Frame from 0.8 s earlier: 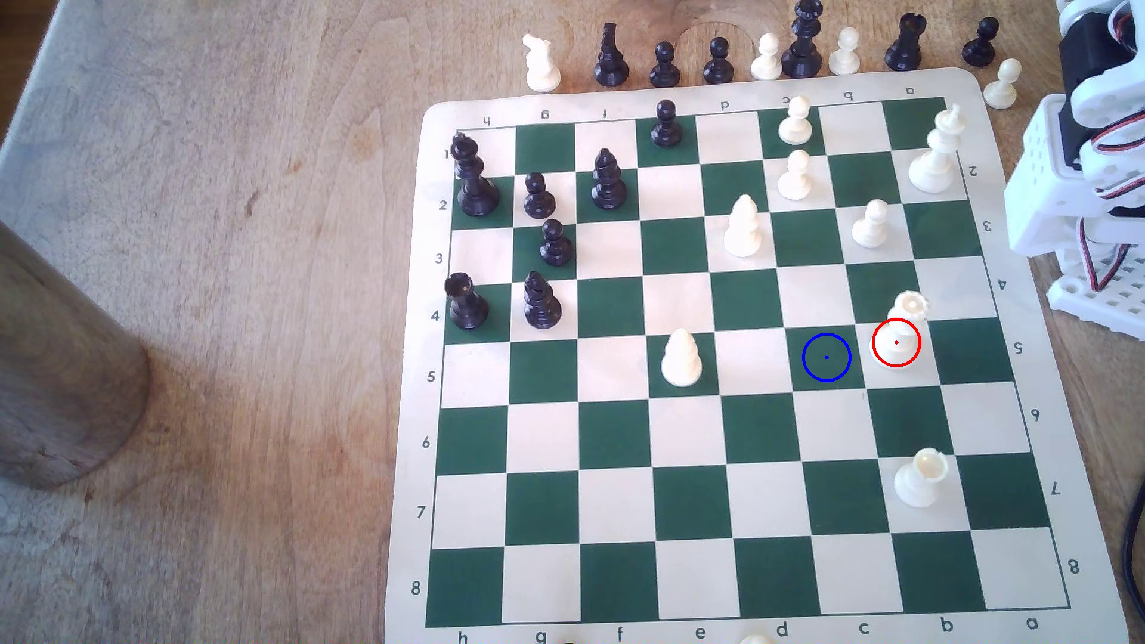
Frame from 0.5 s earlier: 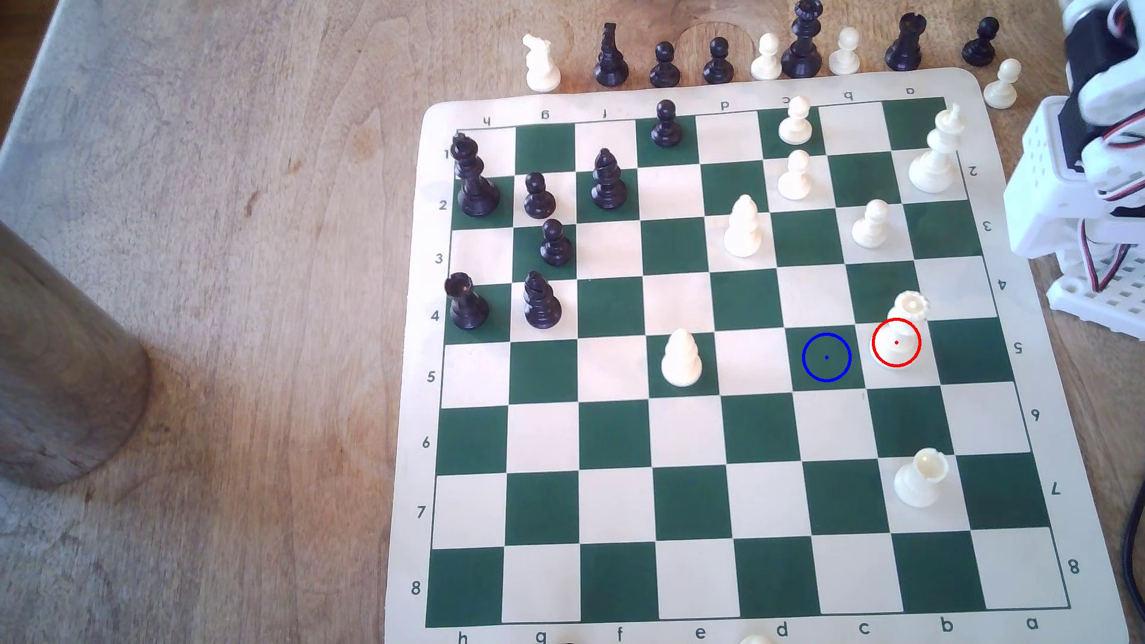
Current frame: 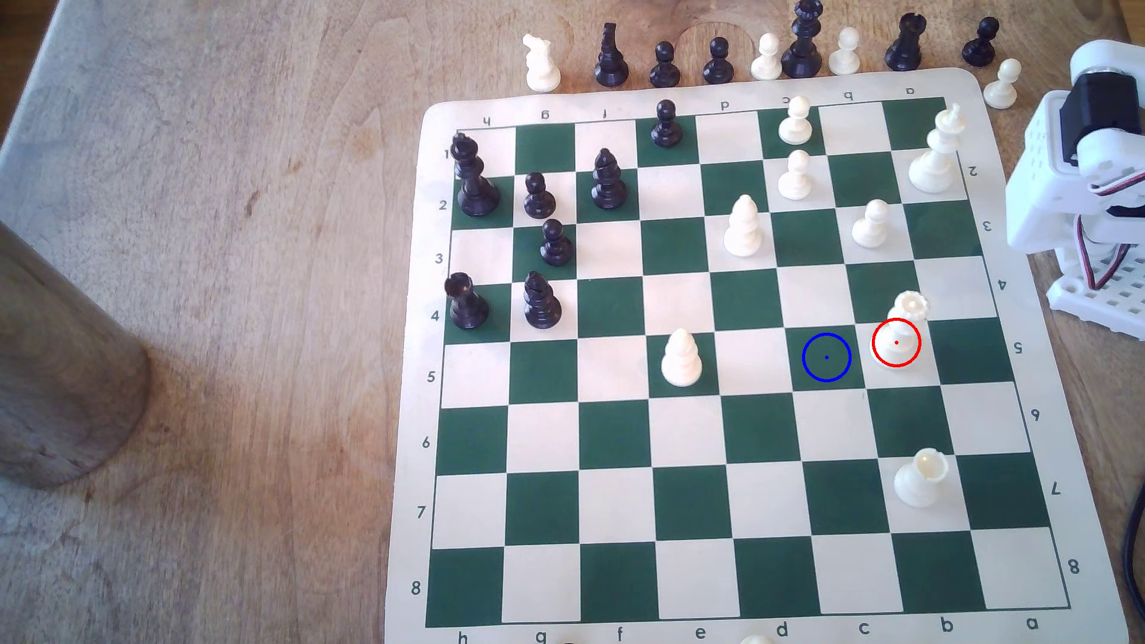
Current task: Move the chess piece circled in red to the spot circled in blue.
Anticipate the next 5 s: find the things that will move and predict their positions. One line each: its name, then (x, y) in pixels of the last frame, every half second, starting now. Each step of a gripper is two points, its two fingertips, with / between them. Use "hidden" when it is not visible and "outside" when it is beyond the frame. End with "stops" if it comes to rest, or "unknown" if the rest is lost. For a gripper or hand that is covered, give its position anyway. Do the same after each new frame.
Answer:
white chess queen: (902, 329) (902, 329) (902, 329) (902, 329) (902, 329) (902, 329) (902, 329) (901, 325) (895, 302) (887, 279) (852, 280)
gripper: outside outside (877, 34)/(879, 45) (921, 178)/(942, 222) (937, 236)/(964, 281) (928, 281)/(952, 315) (924, 305)/(947, 337) (893, 312)/(912, 342) (892, 309)/(898, 320) (881, 255)/(887, 266) (817, 267)/(822, 279)

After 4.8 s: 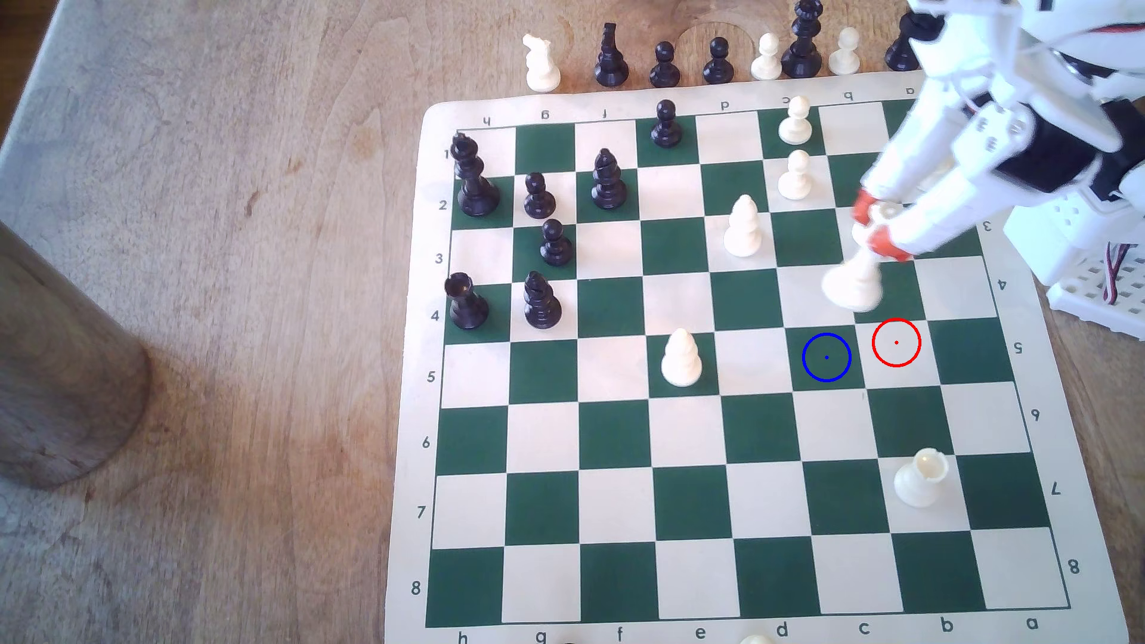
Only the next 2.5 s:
white chess queen: (862, 263) (838, 307) (822, 330) (820, 327) (820, 331) (826, 336)
gripper: (854, 239)/(860, 250) (802, 301)/(806, 312) (801, 304)/(805, 314) (798, 307)/(801, 317) (800, 312)/(804, 322) (806, 312)/(816, 337)

